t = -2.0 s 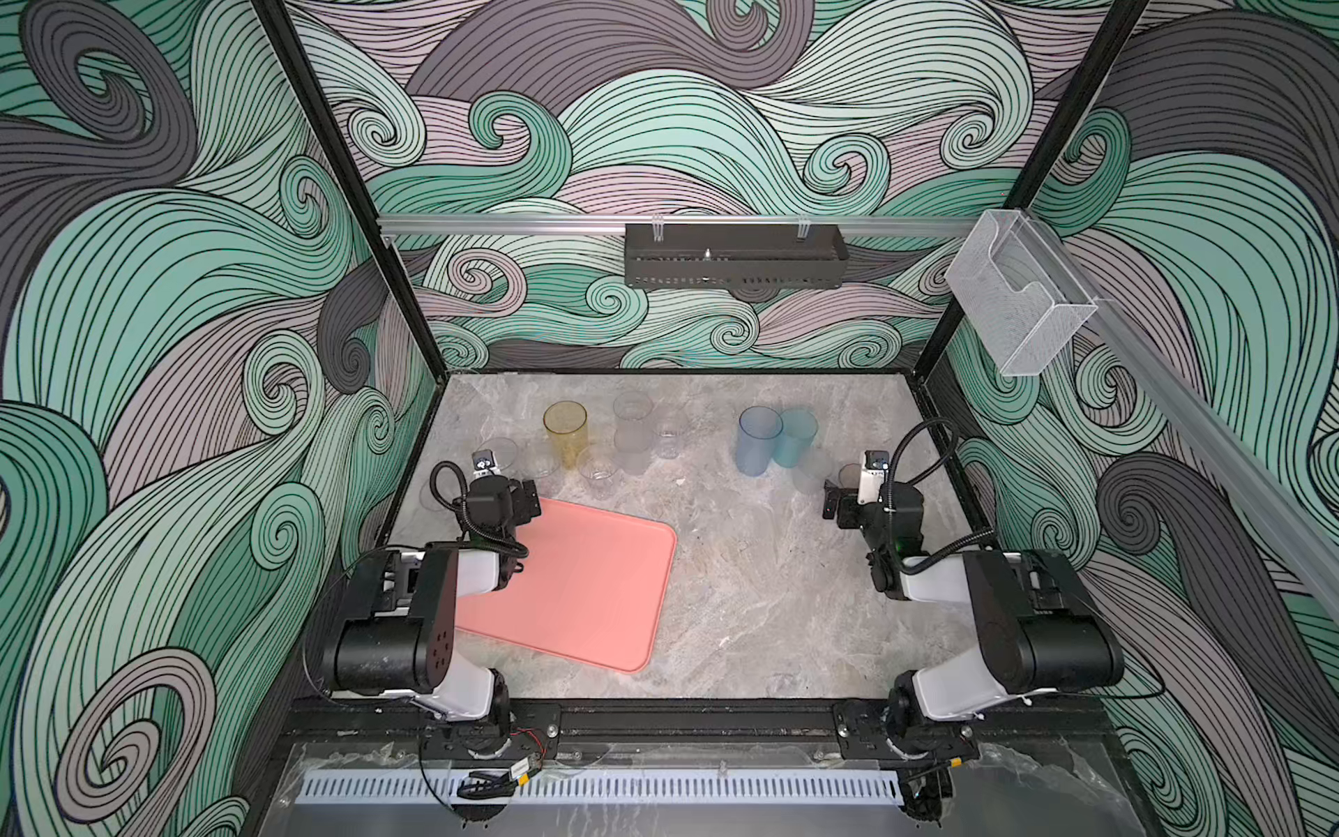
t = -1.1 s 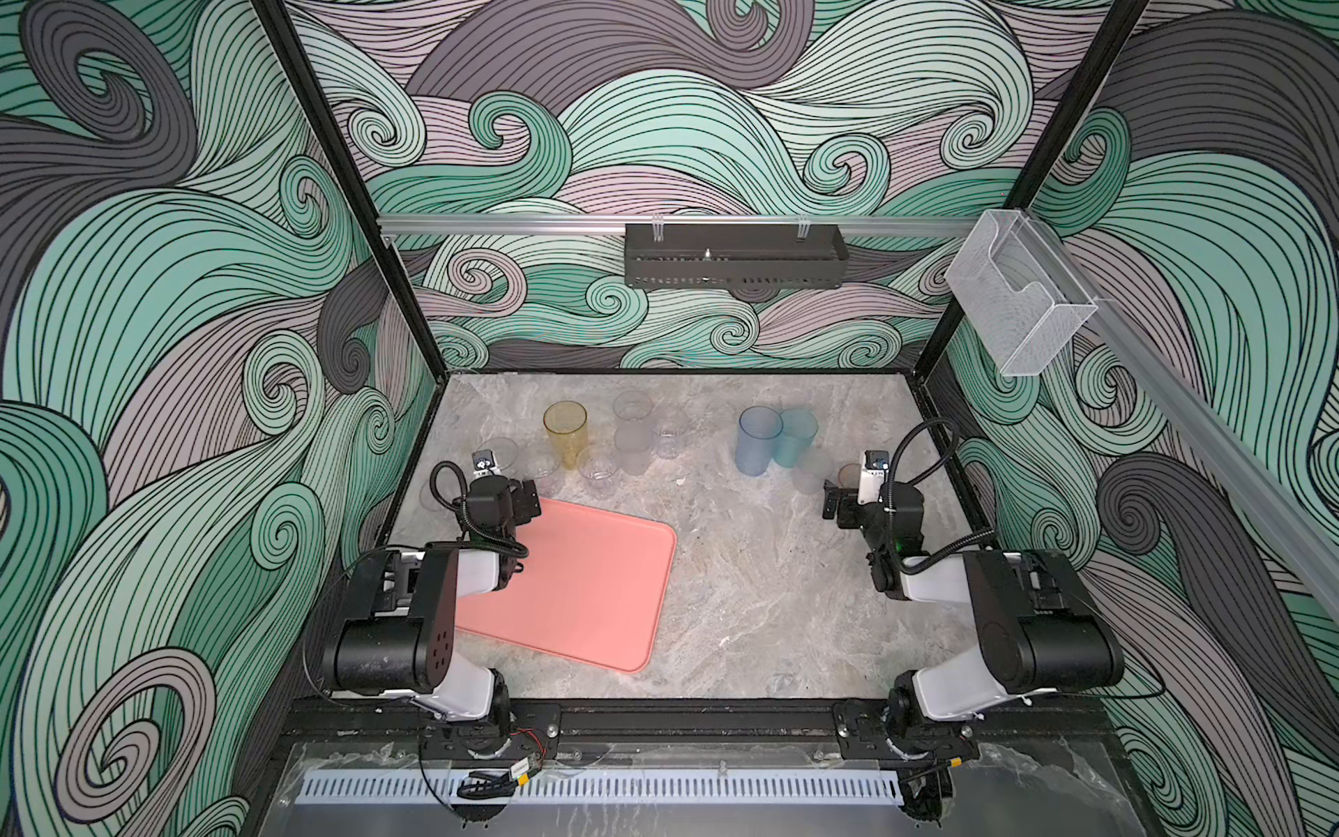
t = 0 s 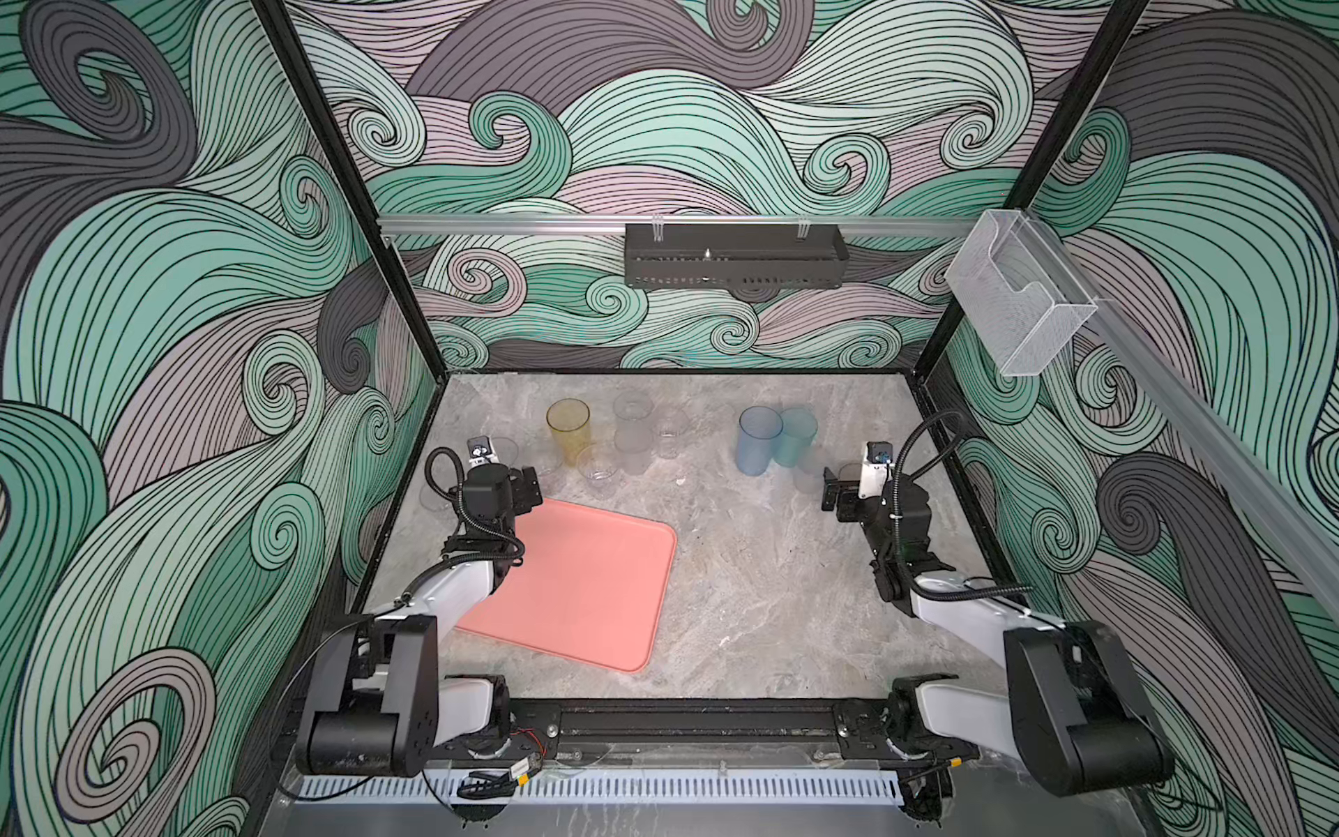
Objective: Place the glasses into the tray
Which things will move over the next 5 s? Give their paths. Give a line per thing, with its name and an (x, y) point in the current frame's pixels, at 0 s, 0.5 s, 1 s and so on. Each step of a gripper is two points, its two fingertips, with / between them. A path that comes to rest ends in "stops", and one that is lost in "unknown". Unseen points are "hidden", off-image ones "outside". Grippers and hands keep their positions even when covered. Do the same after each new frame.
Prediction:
pink tray: (567, 578) (567, 578) (567, 578) (567, 578) (567, 578) (573, 578) (615, 578) (646, 575) (646, 575) (651, 574) (672, 569)
robot's left gripper: (470, 484)/(522, 470) (451, 472)/(501, 445) (492, 448)/(530, 426) (536, 523)/(575, 506) (531, 530)/(570, 512) (529, 531)/(569, 512) (515, 508)/(559, 492) (518, 507)/(563, 490) (519, 569)/(564, 539) (545, 571)/(582, 538) (565, 583)/(602, 550)
robot's right gripper: (827, 470)/(880, 469) (849, 449)/(906, 463) (801, 479)/(835, 491) (725, 574)/(759, 575) (665, 565)/(692, 564) (667, 567)/(680, 566) (720, 559)/(731, 555) (749, 538)/(768, 526) (748, 565)/(786, 559) (727, 560)/(761, 566) (744, 534)/(778, 541)

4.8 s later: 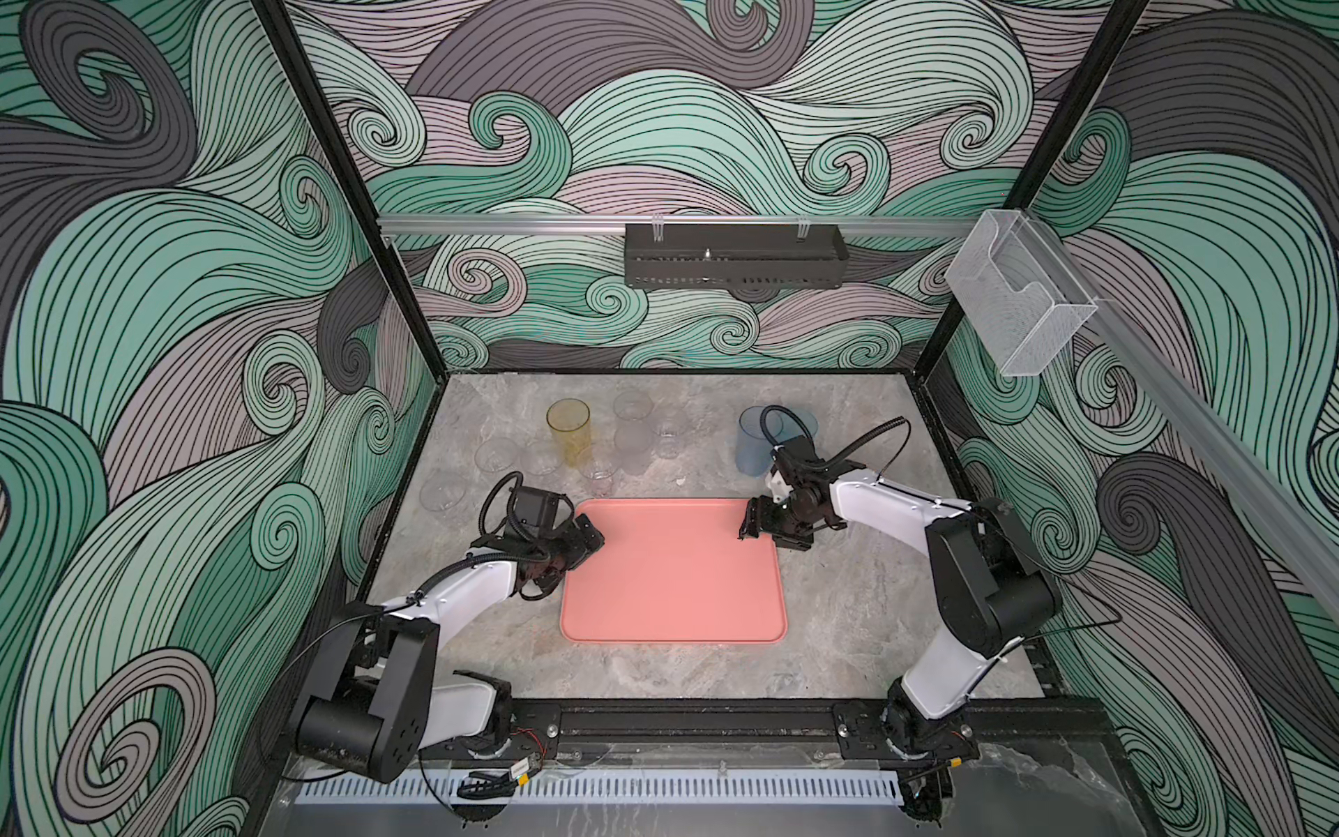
yellow glass: (569, 431) (569, 431) (569, 431) (569, 431) (573, 424) (566, 408) (567, 434) (584, 506) (588, 510) (589, 502) (590, 498)
robot's left gripper: (568, 572)/(604, 540) (550, 535)/(594, 511) (537, 409)/(563, 399) (537, 410)/(559, 404) (550, 422)/(553, 421) (546, 419)/(548, 418) (541, 431)/(543, 431) (562, 509)/(564, 509) (564, 496)/(566, 496) stops
robot's right gripper: (740, 535)/(772, 543) (769, 508)/(807, 511) (719, 497)/(752, 494) (696, 537)/(728, 532) (691, 549)/(721, 545) (690, 551)/(718, 547) (688, 547)/(714, 544) (670, 561)/(696, 555) stops

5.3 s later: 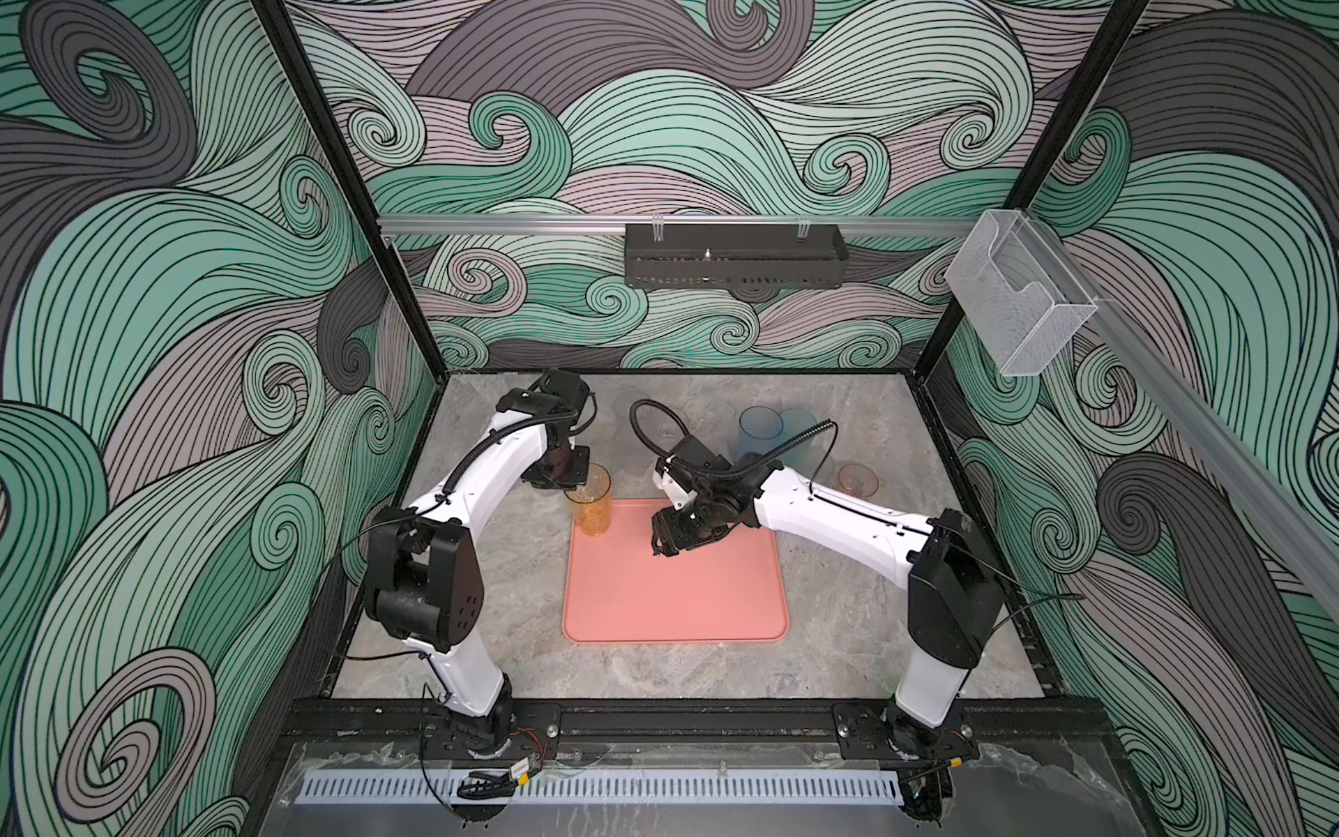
blue glass: (755, 439) (755, 439) (755, 439) (755, 439) (754, 440) (748, 441) (737, 444) (709, 479) (663, 507) (644, 504) (641, 501)
robot's left gripper: (556, 486)/(569, 486) (553, 456)/(574, 456) (602, 455)/(625, 458) (602, 455)/(624, 458) (600, 457)/(622, 460) (596, 454)/(618, 458) (586, 452)/(610, 456) (539, 453)/(588, 455) (551, 468)/(597, 469) stops
robot's right gripper: (655, 546)/(683, 538) (712, 457)/(741, 455) (763, 414)/(791, 417) (766, 423)/(788, 425) (769, 426)/(782, 426) (771, 427)/(774, 427) (765, 420)/(767, 420) (738, 455)/(739, 454) (682, 488)/(683, 488) (665, 480)/(666, 479) (655, 481)/(668, 475)

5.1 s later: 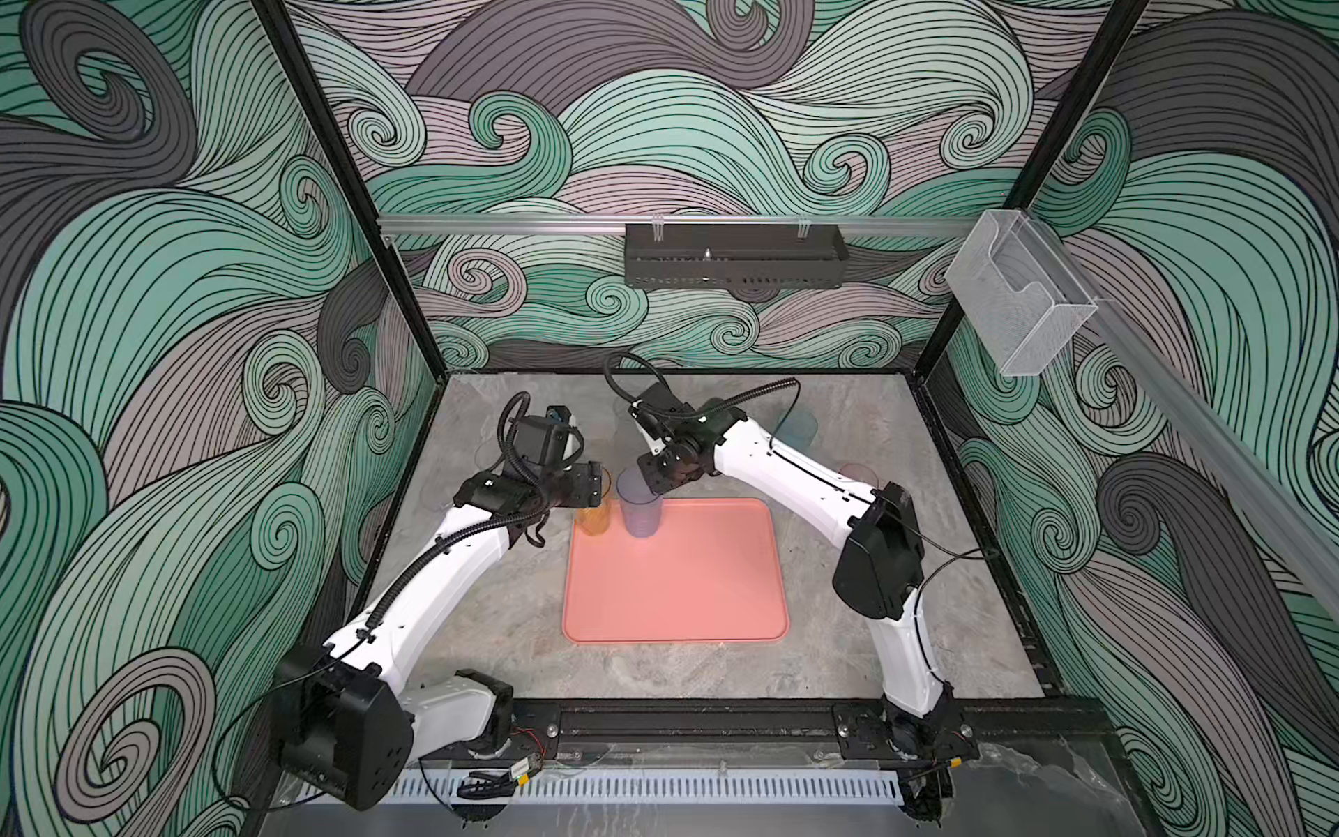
teal glass: (793, 435) (793, 435) (793, 435) (782, 437) (763, 439) (745, 442) (713, 496) (701, 503) stops
robot's left gripper: (555, 477)/(598, 478) (590, 477)/(629, 482) (624, 479)/(662, 487) (627, 478)/(664, 487) (623, 476)/(661, 486) (595, 462)/(637, 470) (593, 461)/(635, 465) (593, 466)/(635, 471) (594, 465)/(635, 470) (594, 464)/(636, 468) (645, 473)/(684, 487)
robot's right gripper: (653, 481)/(670, 474) (713, 439)/(736, 435) (792, 414)/(820, 420) (800, 423)/(818, 427) (807, 429)/(809, 429) (770, 441)/(772, 441) (734, 497)/(736, 496) (719, 492)/(721, 491) (715, 493)/(717, 493) (707, 485)/(728, 479) (818, 456)/(848, 462)

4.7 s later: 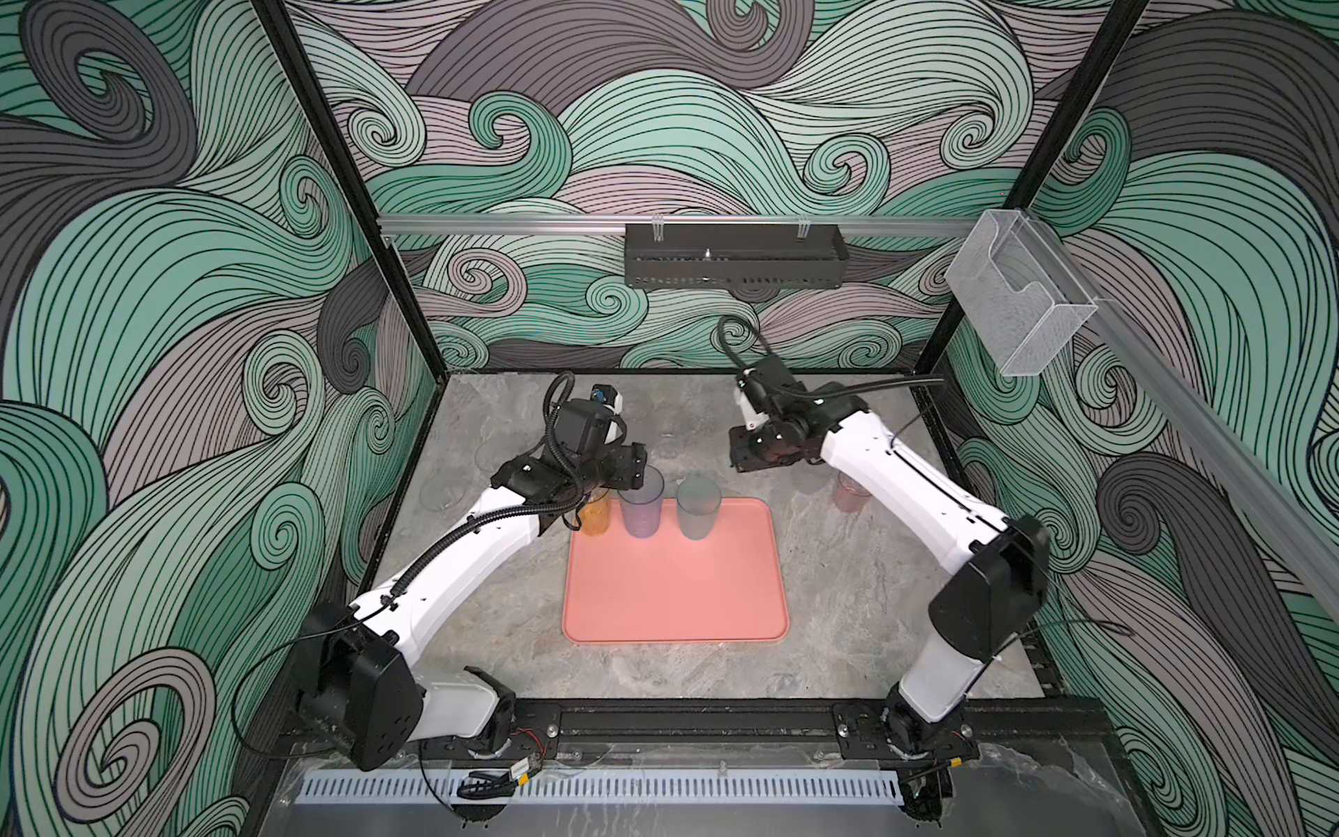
small pink glass: (854, 488) (854, 488) (851, 487) (846, 485) (835, 482) (780, 502) (749, 514) stops
robot's left gripper: (605, 453)/(646, 457) (651, 477)/(689, 493) (649, 481)/(686, 498) (647, 480)/(684, 498) (642, 477)/(680, 495) (624, 458)/(665, 475) (616, 471)/(658, 488) (616, 471)/(657, 487) (616, 470)/(657, 486) (609, 459)/(650, 474) (544, 451)/(585, 446)
robot's right gripper: (734, 458)/(757, 455) (846, 475)/(874, 485) (858, 478)/(878, 491) (858, 491)/(869, 499) (867, 484)/(869, 486) (795, 509)/(797, 510) (769, 507)/(771, 507) (765, 506)/(767, 506) (763, 502)/(769, 501) (756, 471)/(778, 468) (704, 421)/(730, 423)

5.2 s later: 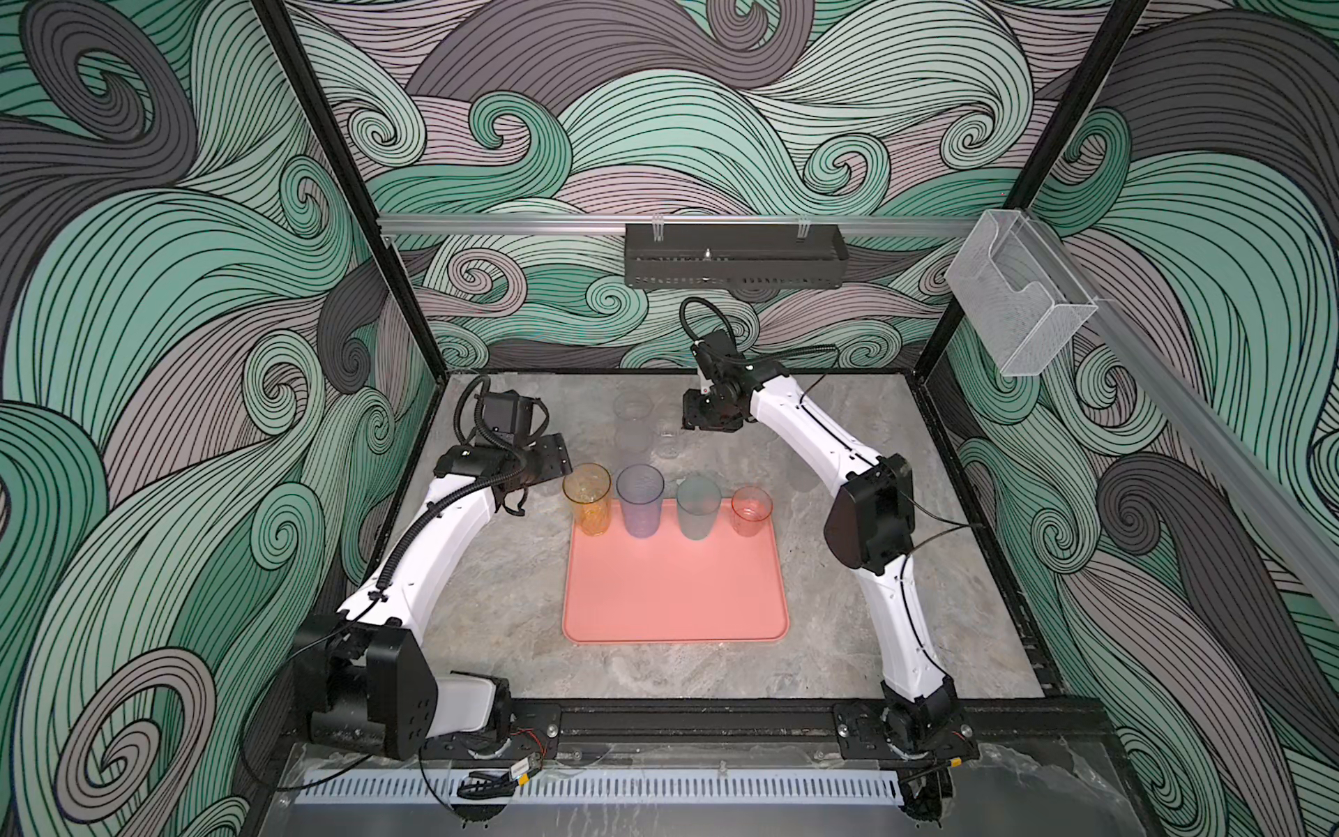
clear glass: (669, 433) (669, 433) (669, 433) (675, 418) (685, 403) (671, 474) (657, 555) (635, 556) (612, 557) (590, 559) (590, 559)
robot's left gripper: (528, 468)/(567, 456) (535, 484)/(572, 470) (535, 485)/(573, 470) (531, 484)/(569, 470) (526, 469)/(565, 455) (514, 479)/(555, 467) (519, 520)/(558, 506) (513, 534)/(551, 517) (499, 533)/(538, 515) (498, 532)/(538, 515) (493, 492)/(535, 479)
robot's right gripper: (685, 421)/(710, 423) (680, 431)/(695, 432) (689, 432)/(692, 432) (696, 415)/(698, 415) (711, 394)/(713, 394) (697, 465)/(699, 465) (680, 540)/(682, 539) (650, 557)/(652, 556) (616, 545)/(618, 544) (608, 544)/(614, 540) (608, 514)/(624, 505)

